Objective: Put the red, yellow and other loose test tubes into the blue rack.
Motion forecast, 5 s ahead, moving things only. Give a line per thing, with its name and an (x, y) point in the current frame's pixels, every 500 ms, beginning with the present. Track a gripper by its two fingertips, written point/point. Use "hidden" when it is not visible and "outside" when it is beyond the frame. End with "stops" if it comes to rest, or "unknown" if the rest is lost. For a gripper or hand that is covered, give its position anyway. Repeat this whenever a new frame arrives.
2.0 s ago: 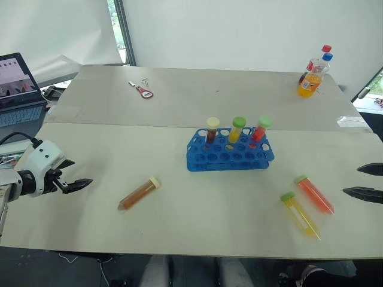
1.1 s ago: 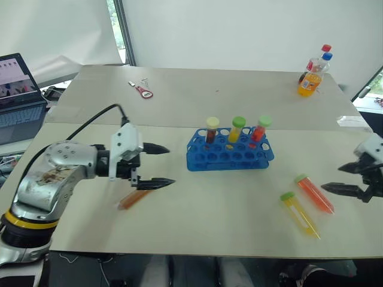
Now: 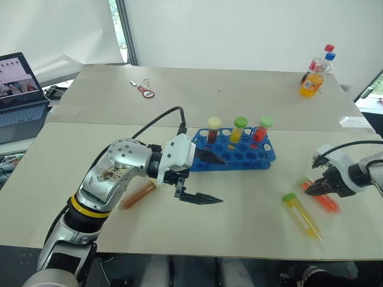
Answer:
red test tube with green cap: (320, 196) (283, 147) (270, 137) (266, 138) (268, 145) (269, 150) stops
yellow test tube with green cap: (302, 216) (302, 216) (302, 216) (302, 216) (302, 216) (302, 216) (302, 216) (302, 216) (283, 191) (246, 136) (241, 140)
left gripper: (224, 201)/(227, 164) (217, 184)/(214, 150) (214, 182)/(211, 148) (214, 184)/(211, 150) (218, 184)/(213, 152) (219, 189)/(215, 156) (214, 208)/(216, 173) (212, 223)/(217, 185) (208, 213)/(211, 177) (194, 199)/(196, 166) (196, 199)/(196, 166)
right gripper: (305, 192)/(314, 182) (273, 142)/(289, 136) (262, 131)/(279, 127) (258, 131)/(275, 129) (261, 141)/(281, 138) (266, 162)/(291, 154) (278, 191)/(298, 181) (286, 216)/(302, 204) (272, 191)/(284, 182) (236, 133)/(254, 130) (234, 136)/(250, 136)

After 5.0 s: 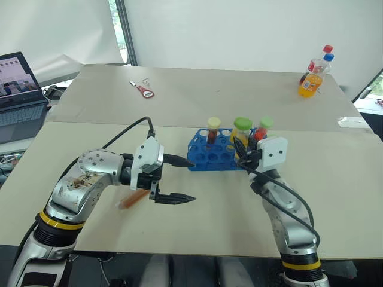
yellow test tube with green cap: (241, 140) (241, 141) (242, 149) stops
brown test tube with cream cap: (139, 194) (139, 194) (139, 194) (139, 194) (139, 194) (143, 190) (173, 164) (216, 133) (228, 140) (229, 142) (224, 145)
left gripper: (196, 199)/(196, 166) (200, 193)/(197, 161) (196, 181)/(189, 153) (155, 183)/(147, 159) (152, 195)/(143, 175) (156, 193)/(149, 178) (186, 164)/(178, 153) (228, 130)/(217, 120) (240, 136)/(228, 127) (241, 137)/(230, 129) (236, 143)/(223, 132)
right gripper: (234, 136)/(250, 136) (233, 137)/(249, 137) (229, 150)/(252, 149) (224, 179)/(244, 166) (208, 203)/(219, 179) (209, 204)/(219, 179) (225, 196)/(237, 174) (241, 191)/(258, 172) (246, 194)/(265, 176) (248, 189)/(268, 172) (250, 181)/(271, 166)

